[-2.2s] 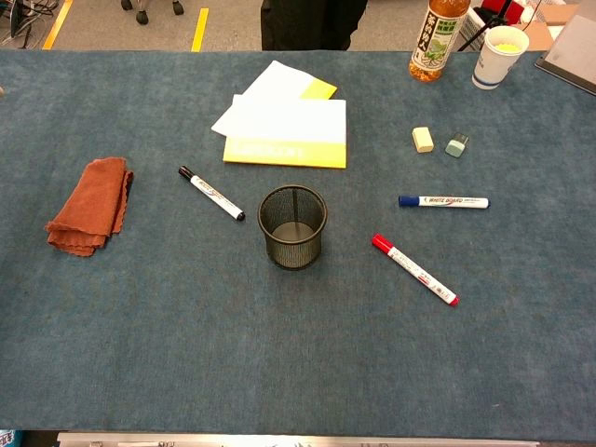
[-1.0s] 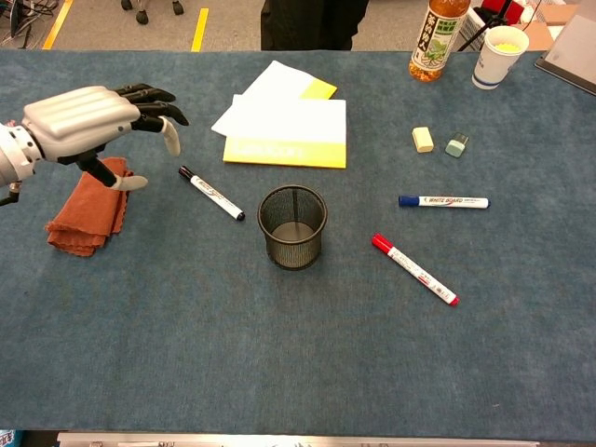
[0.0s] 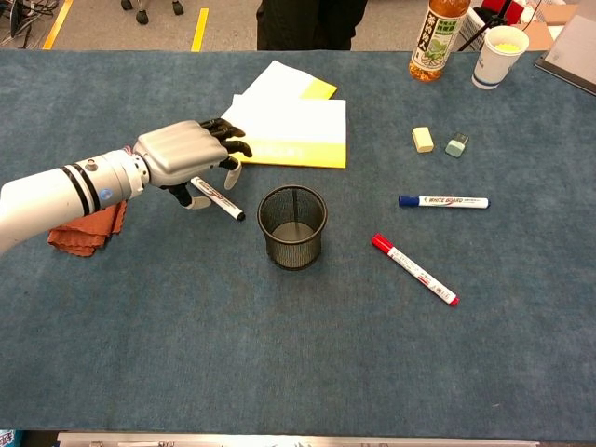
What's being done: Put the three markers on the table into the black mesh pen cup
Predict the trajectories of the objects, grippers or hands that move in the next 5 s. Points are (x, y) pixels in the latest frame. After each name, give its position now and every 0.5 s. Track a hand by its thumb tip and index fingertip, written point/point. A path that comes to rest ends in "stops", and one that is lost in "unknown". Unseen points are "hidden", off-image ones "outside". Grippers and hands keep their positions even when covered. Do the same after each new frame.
black-capped marker: (212, 193) (212, 193) (209, 195) (207, 197) (201, 182) (227, 183) (265, 181) (296, 174) (297, 191) (302, 216) (302, 216)
left robot hand: (209, 202)/(227, 187) (212, 210)/(227, 197) (216, 214)/(227, 203) (218, 216)/(227, 205) (217, 196)/(223, 183) (237, 190)/(242, 174) (273, 183)/(276, 163) (306, 172)/(307, 151) (290, 166)/(302, 131) (238, 152)/(269, 99) (172, 148)/(207, 98)

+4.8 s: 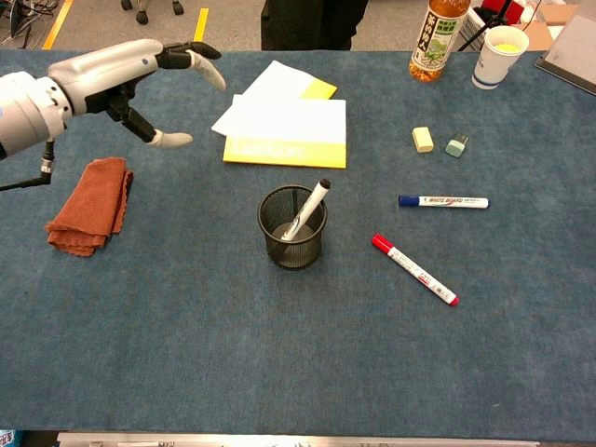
blue-capped marker: (443, 201) (443, 201) (443, 201) (443, 201) (443, 203) (439, 199) (416, 175) (354, 139) (279, 152) (274, 184) (281, 229)
left robot hand: (191, 139)/(223, 88) (144, 161)/(182, 112) (122, 177)/(164, 128) (121, 188)/(163, 141) (119, 195)/(161, 149) (116, 195)/(158, 151) (114, 192)/(155, 146) (116, 192)/(158, 147) (111, 191)/(153, 146) (105, 194)/(146, 149) (105, 195)/(147, 152)
right robot hand: outside (521, 193)/(506, 170) (485, 194)/(471, 174) (444, 202)/(432, 184) (424, 211)/(416, 196) (417, 209)/(411, 195) (398, 183)/(395, 166) (342, 139)/(343, 117) (268, 149)/(267, 124) (262, 179)/(254, 154) (292, 181)/(266, 140)

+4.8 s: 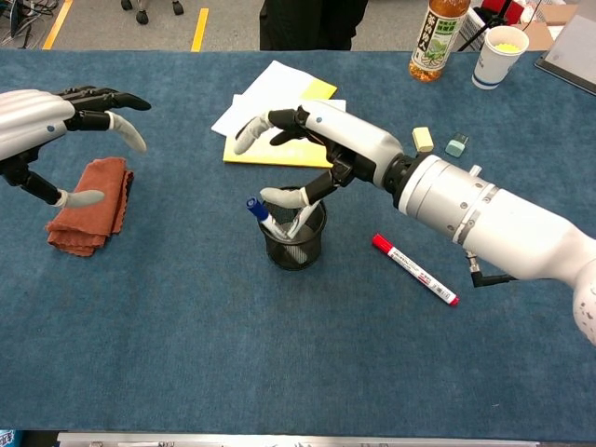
red-capped marker: (415, 269) (415, 269) (415, 269) (415, 269) (415, 269) (415, 269) (421, 266) (429, 262) (427, 262) (427, 262) (442, 259)
right robot hand: (263, 193)/(237, 152) (337, 163)/(311, 123) (418, 182)/(392, 152) (451, 233)/(422, 216) (439, 256)/(407, 243) (423, 260)/(391, 246) (430, 260)/(398, 246) (449, 258)/(412, 239) (446, 266)/(401, 245) (442, 266)/(404, 247) (455, 253)/(427, 236)

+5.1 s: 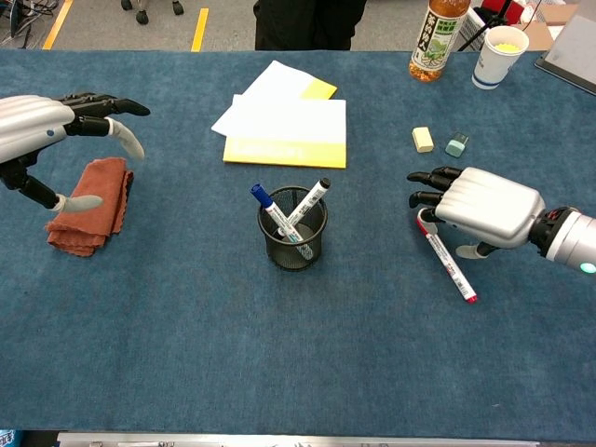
red-capped marker: (446, 259) (460, 252) (460, 252) (457, 254) (460, 253) (466, 249) (466, 239) (444, 214) (378, 197) (321, 199) (292, 221)
right robot hand: (458, 250)/(433, 233) (464, 264)/(440, 246) (496, 269)/(475, 256) (484, 274)/(464, 263) (478, 275)/(460, 266) (477, 273)/(463, 264) (474, 263)/(462, 254) (452, 235)/(442, 220) (384, 216)/(377, 194) (323, 213)/(319, 189) (298, 220)/(277, 179)

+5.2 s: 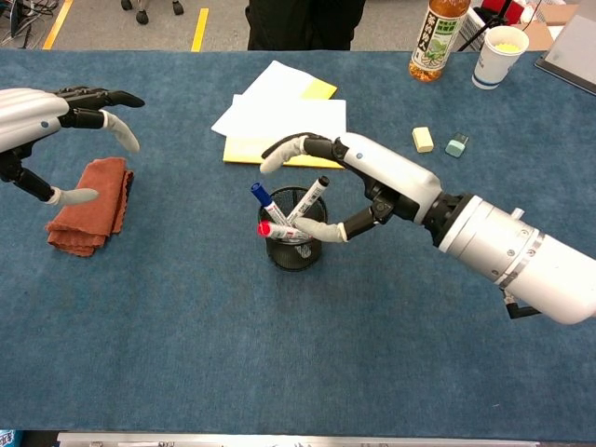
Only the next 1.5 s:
left robot hand: (97, 194)/(138, 151) (75, 179)/(109, 133) (45, 164)/(71, 114) outside
right robot hand: (296, 223)/(263, 170) (399, 168)/(368, 89) (509, 129)/(485, 78) outside

